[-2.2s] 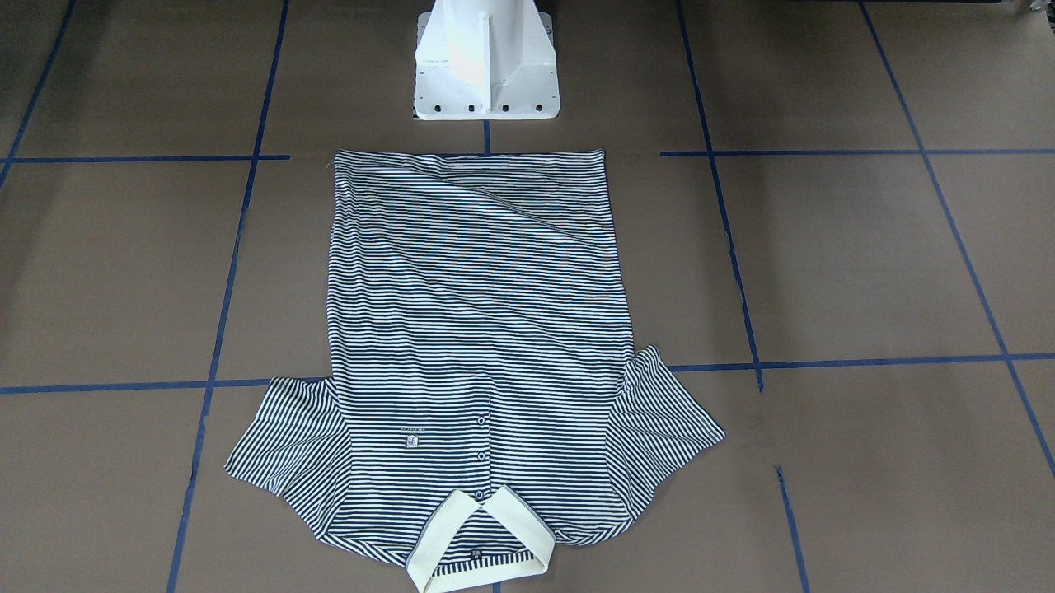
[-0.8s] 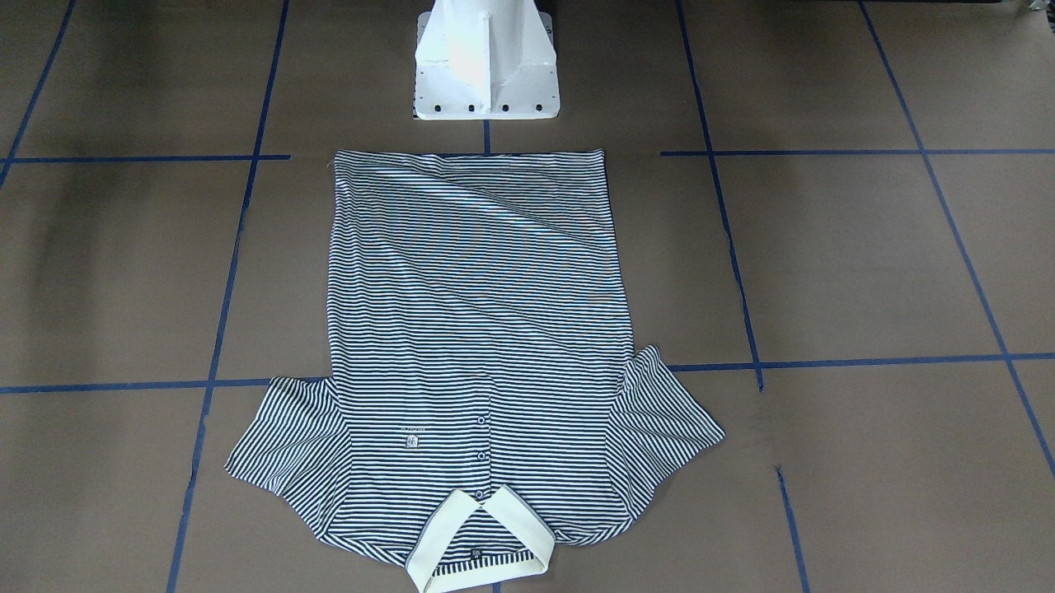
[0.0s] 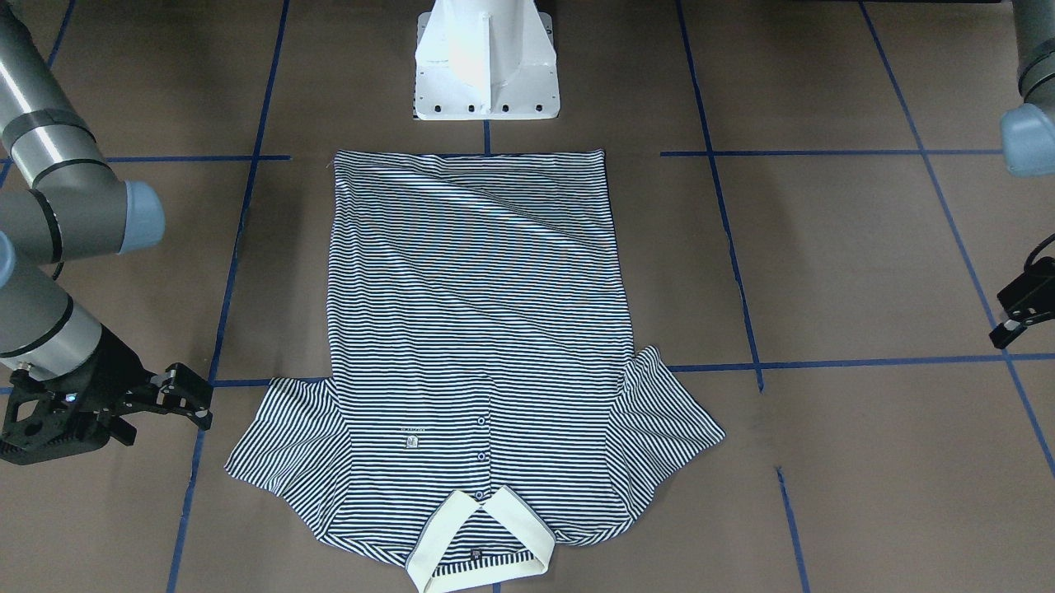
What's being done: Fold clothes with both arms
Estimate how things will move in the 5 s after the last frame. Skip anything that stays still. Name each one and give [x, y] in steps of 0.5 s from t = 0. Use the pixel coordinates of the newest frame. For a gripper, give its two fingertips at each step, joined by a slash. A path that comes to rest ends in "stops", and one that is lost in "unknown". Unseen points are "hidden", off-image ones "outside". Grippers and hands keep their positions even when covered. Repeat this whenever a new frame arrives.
robot's left gripper: outside/[999, 343] [978, 380]/[907, 363] [965, 383]/[895, 366] [964, 382]/[893, 365] [963, 383]/[892, 365] [960, 388]/[889, 370] [959, 394]/[888, 376] [957, 393]/[887, 375] [932, 396]/[863, 380] [799, 398]/[739, 399] [743, 417]/[689, 429]
robot's right gripper: [206, 425]/[135, 441] [253, 457]/[184, 471] [261, 461]/[198, 472] [257, 461]/[203, 471] [243, 467]/[233, 469] [265, 447]/[263, 448] [339, 428]/[338, 429] [404, 454]/[403, 455] [436, 446]/[396, 458] [418, 399]/[350, 410] [343, 372]/[273, 381]

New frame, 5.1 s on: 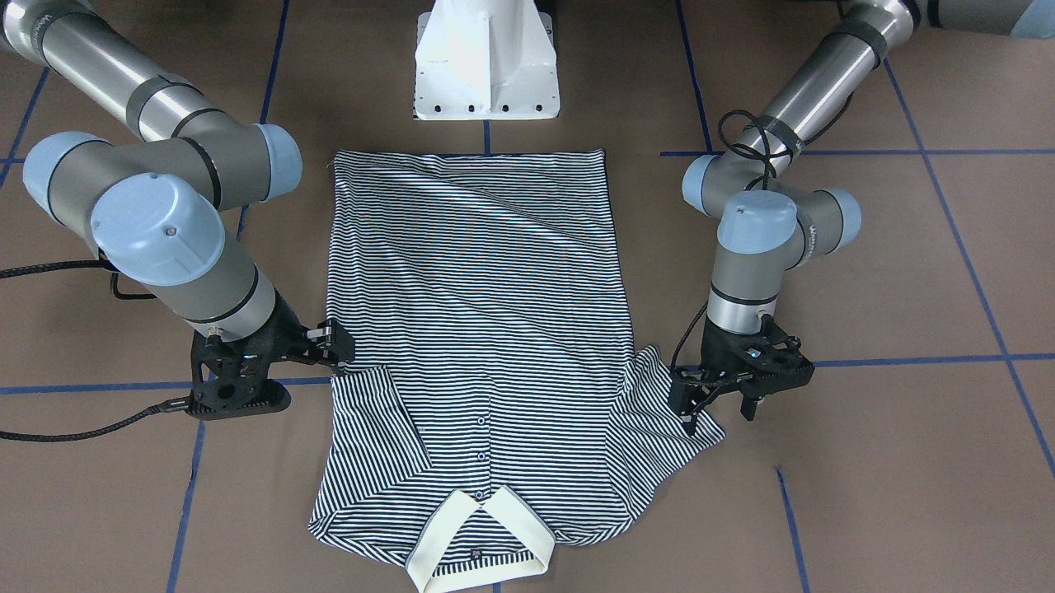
robot's left gripper: [743, 418]/[689, 431] [744, 423]/[690, 434] [737, 429]/[686, 440] [715, 439]/[698, 442] [700, 441]/[699, 441] [657, 414]/[655, 415] [569, 429]/[568, 429] [539, 444]/[528, 447] [573, 377]/[514, 385] [660, 282]/[599, 286] [674, 242]/[613, 244]
robot's right gripper: [341, 371]/[271, 381] [341, 370]/[271, 380] [343, 372]/[273, 382] [345, 375]/[275, 386] [341, 376]/[272, 387] [338, 378]/[268, 388] [326, 374]/[255, 385] [325, 373]/[254, 384] [333, 349]/[265, 359] [356, 262]/[298, 263] [371, 202]/[319, 199]

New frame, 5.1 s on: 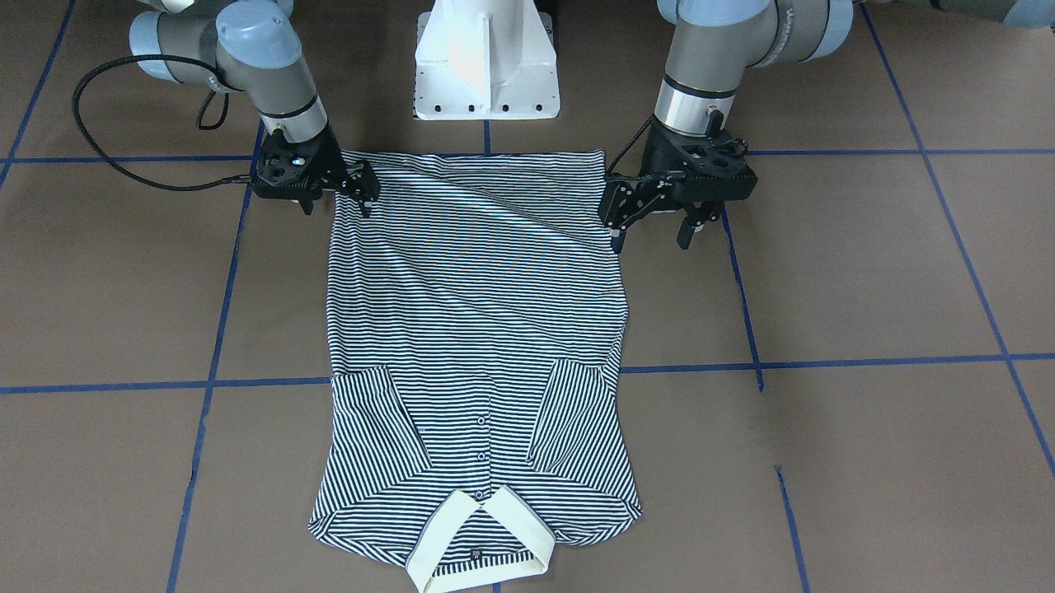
robot's left gripper: [672, 240]/[611, 242] [669, 239]/[608, 241] [663, 239]/[602, 239] [663, 240]/[602, 240] [663, 240]/[602, 239] [663, 239]/[602, 239] [638, 212]/[585, 221] [619, 168]/[575, 184] [621, 153]/[578, 170] [618, 152]/[580, 168] [601, 162]/[593, 165]
robot's right gripper: [373, 198]/[321, 195] [376, 177]/[327, 171] [373, 171]/[323, 163] [369, 172]/[324, 164] [360, 172]/[337, 168] [351, 170]/[351, 170] [361, 161]/[361, 161] [371, 155]/[370, 155] stops

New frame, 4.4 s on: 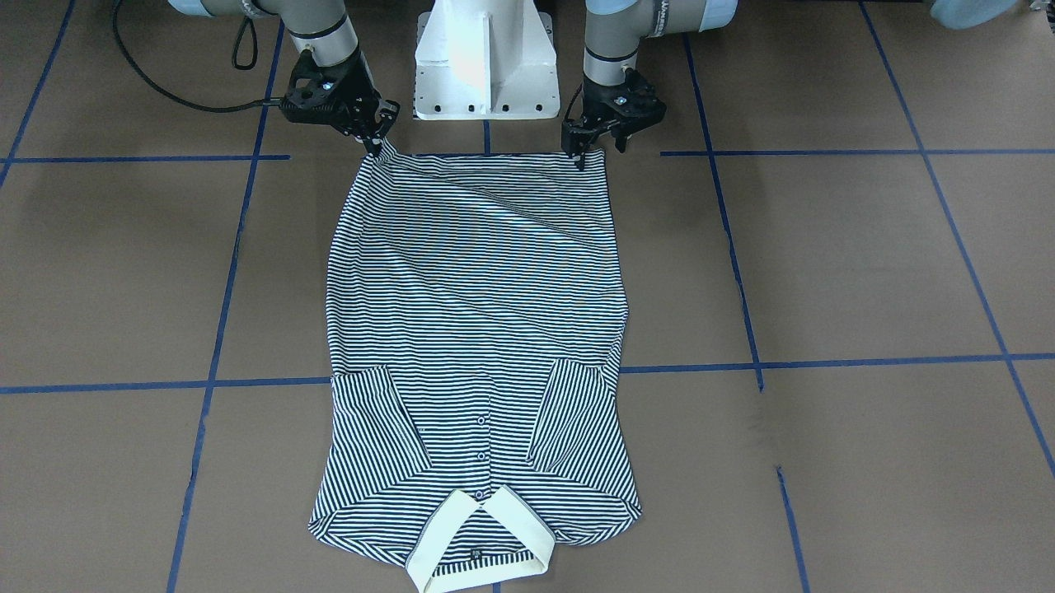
striped polo shirt: [478, 366] [478, 365] [478, 364] [480, 347] [485, 306] [490, 259] [493, 284] [495, 308] [496, 325] [497, 332] [495, 336]
robot's left gripper: [619, 152]/[579, 168] [607, 160]/[589, 167] [596, 160]/[595, 160] [605, 129]/[605, 129] [595, 71]/[594, 71] [602, 27]/[602, 27] [614, 63]/[613, 63] [626, 154]/[625, 154] [638, 230]/[637, 230] [666, 309]/[665, 309] [671, 341]/[670, 341]
robot's right gripper: [377, 155]/[377, 155] [377, 156]/[376, 156] [376, 154]/[375, 154] [371, 139]/[370, 139] [360, 87]/[359, 87] [357, 56]/[356, 56] [352, 124]/[351, 124] [353, 217]/[353, 217] [337, 299]/[336, 299] [339, 365]/[338, 365] [323, 409]/[323, 409]

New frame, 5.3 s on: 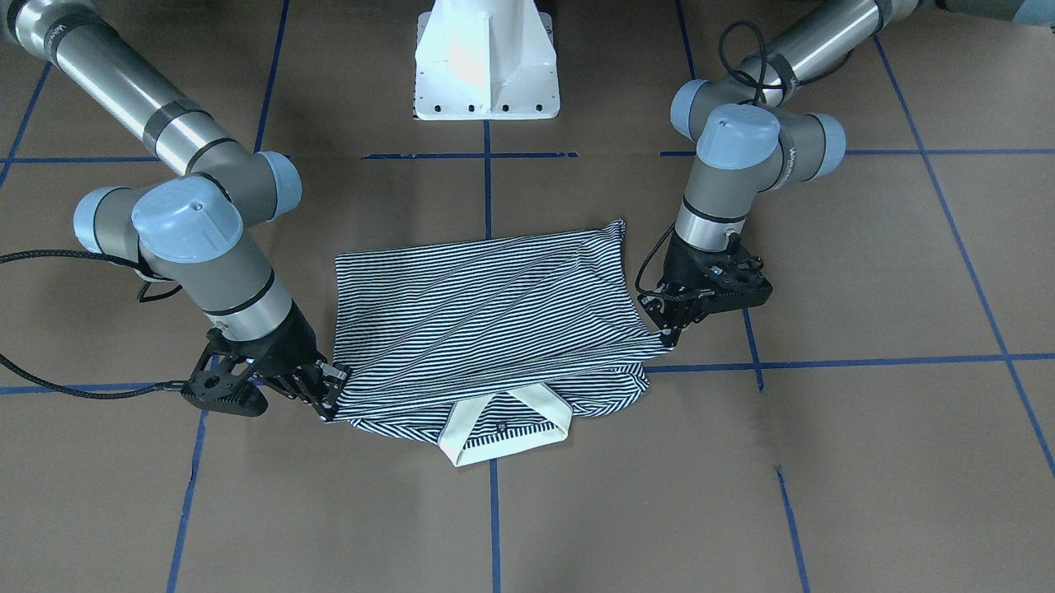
robot's left gripper: [669, 353]/[669, 353] [688, 386]/[687, 386] [686, 388]/[685, 388] [679, 387]/[678, 387] [682, 382]/[656, 387] [701, 368]/[642, 376] [695, 356]/[635, 363] [693, 350]/[634, 360] stops
robot's right gripper: [338, 418]/[338, 418] [344, 417]/[343, 417] [346, 420]/[346, 420] [354, 424]/[352, 424] [369, 419]/[334, 417] [374, 373]/[315, 373] [369, 313]/[315, 311] [376, 289]/[326, 287] [383, 267]/[334, 264] [380, 266]/[339, 263] [361, 269]/[356, 268]

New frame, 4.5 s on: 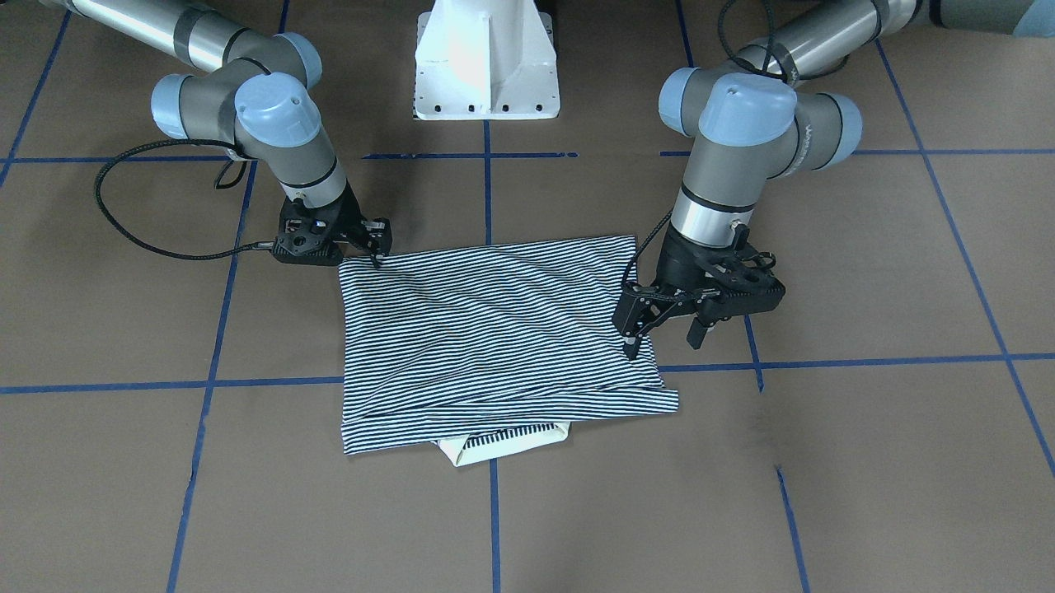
striped polo shirt: [499, 343] [484, 331] [468, 319] [448, 298] [417, 253] [385, 208] [379, 199] [379, 199] [379, 199] [379, 199] [405, 219]
robot's left gripper: [690, 347]/[631, 356] [689, 347]/[630, 356] [687, 344]/[628, 353] [689, 343]/[630, 353] [692, 342]/[634, 352] [639, 295]/[588, 306] [568, 200]/[530, 218] [555, 177]/[518, 195] [550, 173]/[515, 190] [540, 176]/[520, 185] [531, 177]/[530, 177]
robot's right gripper: [379, 266]/[340, 263] [360, 269]/[356, 269] [341, 243]/[339, 243] [314, 148]/[312, 148] [315, 83]/[305, 81] [352, 91]/[313, 83] [395, 111]/[348, 107] [398, 117]/[352, 115] [397, 119]/[350, 117] stops

